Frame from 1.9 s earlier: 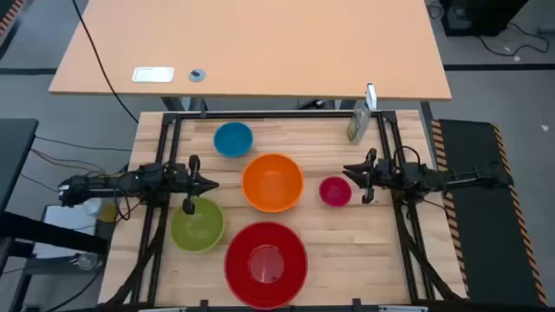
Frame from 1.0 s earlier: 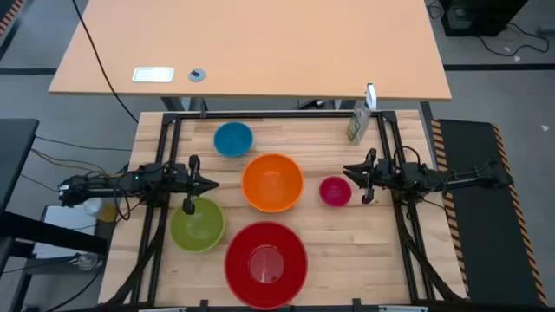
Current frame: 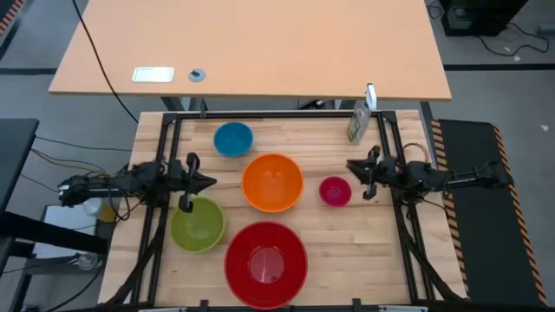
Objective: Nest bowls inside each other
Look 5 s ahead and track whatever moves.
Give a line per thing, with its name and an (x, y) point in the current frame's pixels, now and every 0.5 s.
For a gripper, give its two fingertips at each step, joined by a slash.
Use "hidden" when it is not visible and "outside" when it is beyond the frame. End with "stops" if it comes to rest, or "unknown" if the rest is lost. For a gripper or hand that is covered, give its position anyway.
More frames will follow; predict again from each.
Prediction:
orange bowl: (272, 182) (272, 182) (272, 182) (272, 182) (272, 182) (272, 182) (272, 182) (279, 185) (277, 179) (271, 225) (269, 256)
robot's left gripper: (215, 181)/(215, 181) (200, 169)/(200, 169) (200, 165)/(200, 166) (199, 156)/(199, 157) (217, 152)/(217, 152) (222, 151)/(226, 157) (217, 154)/(222, 159) (215, 148)/(220, 153) (214, 143)/(219, 147) (218, 148)/(222, 153) (212, 182)/(213, 188)
robot's right gripper: (347, 162)/(348, 159) (375, 136)/(374, 134) (375, 137)/(373, 136) (360, 140)/(359, 139) (328, 148)/(331, 146) (298, 170)/(308, 162) (292, 176)/(298, 170) (295, 168)/(295, 168) (287, 165)/(288, 165) (280, 211)/(280, 211) (281, 233)/(284, 230)

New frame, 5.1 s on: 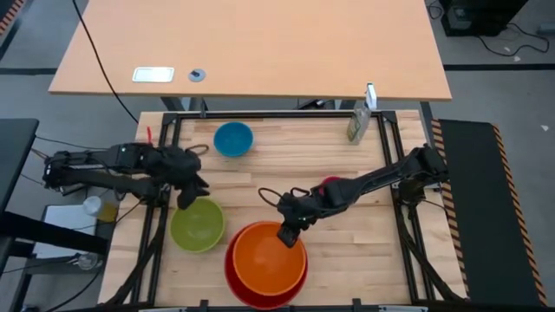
green bowl: (197, 224) (197, 224) (197, 224) (197, 224) (204, 224) (221, 224) (244, 235) (266, 252) (271, 256) stops
robot's left gripper: (208, 187)/(209, 194) (203, 196)/(204, 204) (202, 196)/(202, 204) (195, 197)/(197, 204) (197, 206)/(197, 206) (209, 198)/(209, 199) (243, 221)/(244, 221) (265, 230)/(266, 237) (258, 199)/(260, 209) (230, 153)/(233, 161) (231, 149)/(230, 162)
robot's right gripper: (281, 234)/(285, 229) (287, 231)/(295, 222) (298, 222)/(306, 211) (292, 217)/(300, 206) (292, 215)/(299, 205) (302, 196)/(307, 188) (313, 182)/(318, 175) (321, 184)/(326, 179) (318, 182)/(324, 177) (312, 180)/(318, 175) (308, 179)/(314, 174)

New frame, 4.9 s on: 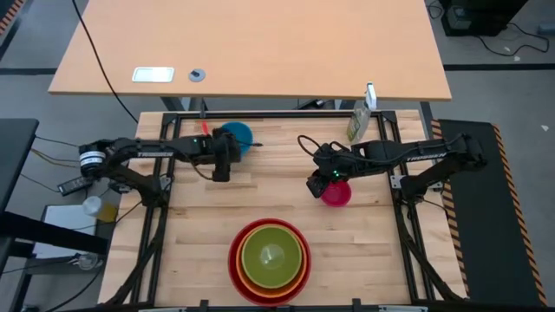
blue bowl: (233, 140) (233, 140) (231, 140) (250, 169) (266, 221) (272, 247) (270, 256) stops
small pink bowl: (335, 192) (335, 192) (335, 192) (335, 192) (335, 192) (335, 192) (335, 192) (335, 192) (331, 192) (311, 200) (293, 223)
robot's left gripper: (231, 149)/(231, 161) (227, 150)/(227, 157) (231, 155)/(231, 155) (242, 180)/(242, 180) (255, 238)/(255, 238) (258, 259)/(255, 263) (262, 249)/(255, 268) (250, 229)/(249, 242) (237, 199)/(241, 210) (237, 194)/(241, 205) (232, 207)/(234, 220)
robot's right gripper: (309, 179)/(314, 174) (309, 180)/(314, 175) (309, 179)/(314, 174) (313, 178)/(318, 173) (318, 169)/(323, 164) (318, 172)/(323, 166) (325, 183)/(330, 178) (338, 183)/(343, 178) (344, 188)/(345, 187) (316, 189)/(316, 188) (287, 235)/(288, 235)

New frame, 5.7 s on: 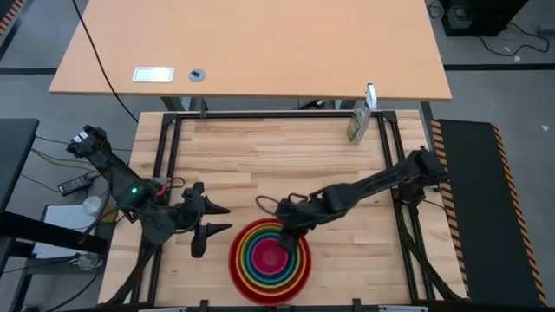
robot's left gripper: (230, 212)/(232, 224) (235, 203)/(235, 212) (220, 176)/(221, 183) (217, 166)/(218, 170) (203, 157)/(204, 160) (205, 160)/(206, 162) (205, 159)/(206, 161) (205, 163)/(207, 165) (204, 166)/(206, 169) (202, 158)/(205, 163) (202, 159)/(205, 163)
robot's right gripper: (281, 241)/(284, 235) (299, 204)/(303, 198) (315, 175)/(316, 171) (339, 156)/(339, 153) (357, 147)/(357, 144) (370, 148)/(370, 145) (354, 156)/(354, 154) (348, 159)/(348, 158) stops

